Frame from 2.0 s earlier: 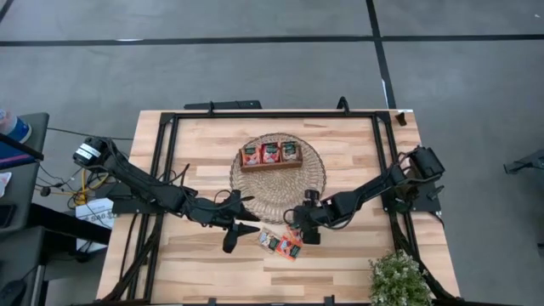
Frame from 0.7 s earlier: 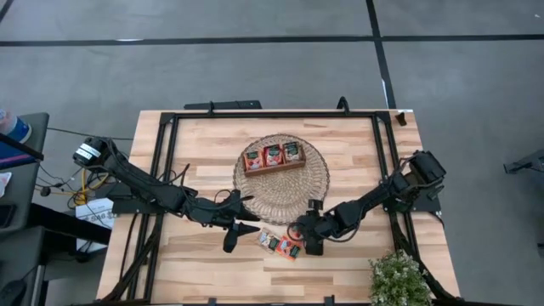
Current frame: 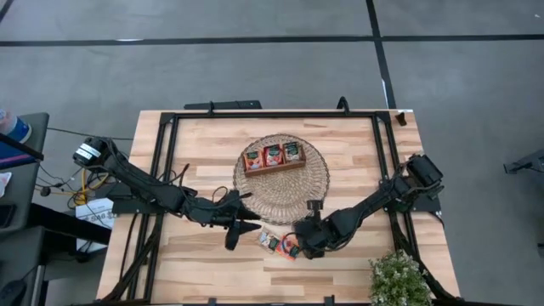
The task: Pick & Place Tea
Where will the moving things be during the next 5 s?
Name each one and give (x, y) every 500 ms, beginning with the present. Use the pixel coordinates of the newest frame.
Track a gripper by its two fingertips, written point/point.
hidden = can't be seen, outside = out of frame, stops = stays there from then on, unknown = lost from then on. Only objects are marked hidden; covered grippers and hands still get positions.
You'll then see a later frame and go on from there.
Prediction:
peach tea packet: (297, 235) (280, 218) (276, 212) (273, 207) (272, 207) (272, 207) (269, 196) (261, 171) (257, 160) stops
robot's left gripper: (261, 219)/(261, 227) (266, 203)/(268, 210) (267, 196)/(269, 201) (270, 198)/(272, 204) (271, 197)/(273, 203) (272, 199)/(273, 200) (270, 194)/(270, 194) (257, 169)/(257, 169) (253, 157)/(253, 157) (254, 161)/(254, 161) (251, 157)/(254, 164)
robot's right gripper: (304, 226)/(304, 225) (285, 210)/(285, 210) (280, 207)/(280, 207) (276, 197)/(276, 197) (278, 201)/(278, 201) (275, 197)/(275, 197) (285, 199)/(286, 192) (307, 195)/(311, 183) (313, 191)/(318, 181) stops

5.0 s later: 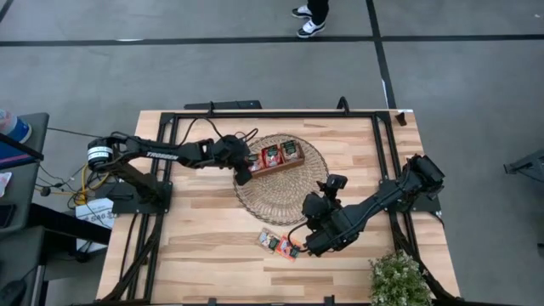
orange tea packet: (288, 248) (288, 248) (288, 248) (288, 248) (288, 248) (291, 248) (304, 250) (305, 245) (304, 244) (300, 242) (292, 241)
robot's left gripper: (251, 157)/(254, 164) (244, 148)/(248, 155) (247, 180)/(247, 188) (257, 199)/(258, 206) (260, 203)/(260, 211) (260, 203)/(261, 211) (260, 203)/(261, 211) (265, 212)/(265, 220) (267, 215)/(268, 223) stops
robot's right gripper: (313, 191)/(318, 181) (313, 195)/(316, 185) (299, 234)/(298, 225) (302, 258)/(298, 250) (300, 252)/(297, 245) (303, 253)/(303, 253) (315, 255)/(315, 255) (314, 254)/(314, 254) (309, 256)/(306, 249) (312, 255)/(310, 249) (295, 249)/(295, 249)

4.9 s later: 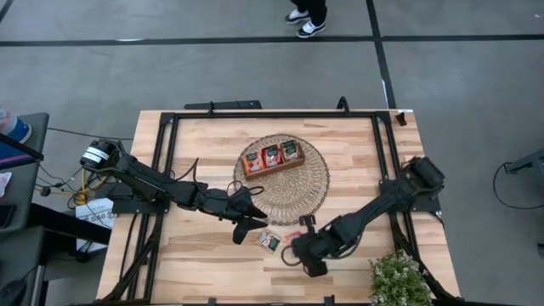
orange tea packet: (295, 241) (284, 245) (282, 254) (275, 253) (275, 251) (275, 249) (268, 262) (260, 275) (259, 277) (268, 262) (274, 250)
robot's left gripper: (268, 218)/(268, 226) (269, 222)/(268, 231) (271, 223)/(268, 231) (279, 232)/(275, 243) (277, 239)/(272, 250) (275, 245)/(270, 257) (277, 234)/(276, 242) (270, 246)/(270, 246) (254, 273)/(254, 273) (265, 254)/(265, 254) (271, 244)/(271, 244)
robot's right gripper: (301, 249)/(301, 249) (289, 252)/(289, 252) (291, 266)/(291, 266) (282, 259)/(282, 259) (288, 262)/(288, 262) (283, 254)/(283, 254) (282, 253)/(282, 253) (287, 257)/(283, 252) (293, 255)/(288, 249) (295, 245)/(292, 242) (292, 238)/(289, 237)

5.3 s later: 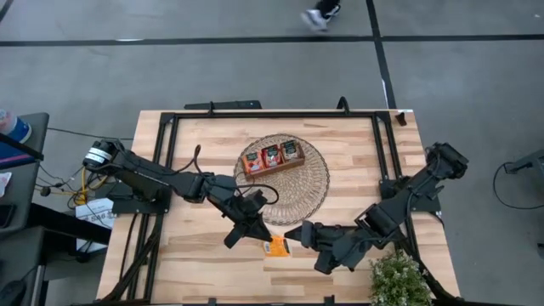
orange tea packet: (276, 246) (276, 246) (276, 246) (275, 247) (275, 247) (275, 247) (285, 241) (279, 199) (274, 158) (266, 159) (265, 159)
robot's left gripper: (271, 241)/(271, 242) (271, 242)/(271, 242) (271, 242)/(271, 242) (271, 242)/(271, 242) (271, 242)/(271, 242) (272, 240)/(272, 240) (273, 234)/(272, 238) (252, 211)/(252, 218) (239, 208)/(238, 216) stops
robot's right gripper: (288, 236)/(286, 235) (279, 235)/(277, 235) (284, 232)/(284, 232) (292, 231)/(290, 231) (284, 238)/(280, 238) (281, 238)/(281, 238) (288, 232)/(288, 232) (287, 196)/(287, 196) (270, 157)/(270, 157) (262, 155)/(262, 155) (265, 158)/(265, 158)

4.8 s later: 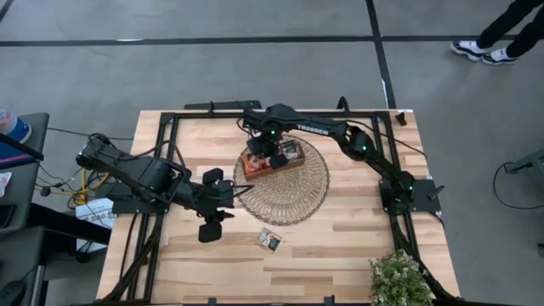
robot's left gripper: (234, 208)/(234, 216) (235, 209)/(235, 216) (235, 209)/(235, 216) (236, 209)/(236, 216) (245, 203)/(246, 210) (260, 225)/(261, 231) (264, 237)/(264, 243) (266, 235)/(266, 241) (269, 239)/(269, 239) (277, 241)/(277, 241) (273, 238)/(273, 242)
robot's right gripper: (265, 157)/(265, 157) (265, 159)/(265, 159) (264, 160)/(264, 160) (267, 160)/(264, 156) (285, 170)/(283, 166) (322, 185)/(320, 180) (333, 196)/(331, 191) (330, 197)/(328, 191) (330, 197)/(327, 191) (325, 198)/(324, 193) (329, 205)/(327, 197)

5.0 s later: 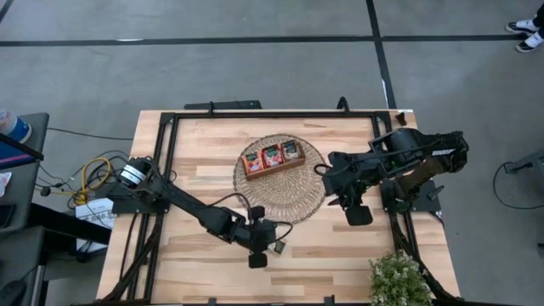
beige and green tea packet: (274, 244) (274, 244) (285, 241) (284, 241) (284, 211) (285, 191) (286, 190) (286, 190) (286, 190) (287, 187) hidden
robot's left gripper: (273, 238)/(273, 242) (272, 239)/(272, 249) (275, 240)/(276, 245) (286, 242)/(286, 242) (284, 196)/(284, 196) (282, 188)/(282, 188) (282, 188)/(282, 188) (282, 187)/(282, 187) (282, 187)/(282, 187) (283, 188)/(283, 188) (271, 192)/(275, 197)
robot's right gripper: (329, 205)/(327, 197) (329, 205)/(327, 196) (329, 205)/(326, 196) (327, 206)/(325, 197) (316, 203)/(315, 194) (305, 196)/(305, 187) (302, 192)/(302, 183) (294, 186)/(293, 178) (293, 194)/(291, 186) (290, 191)/(290, 191) (309, 170)/(309, 170)

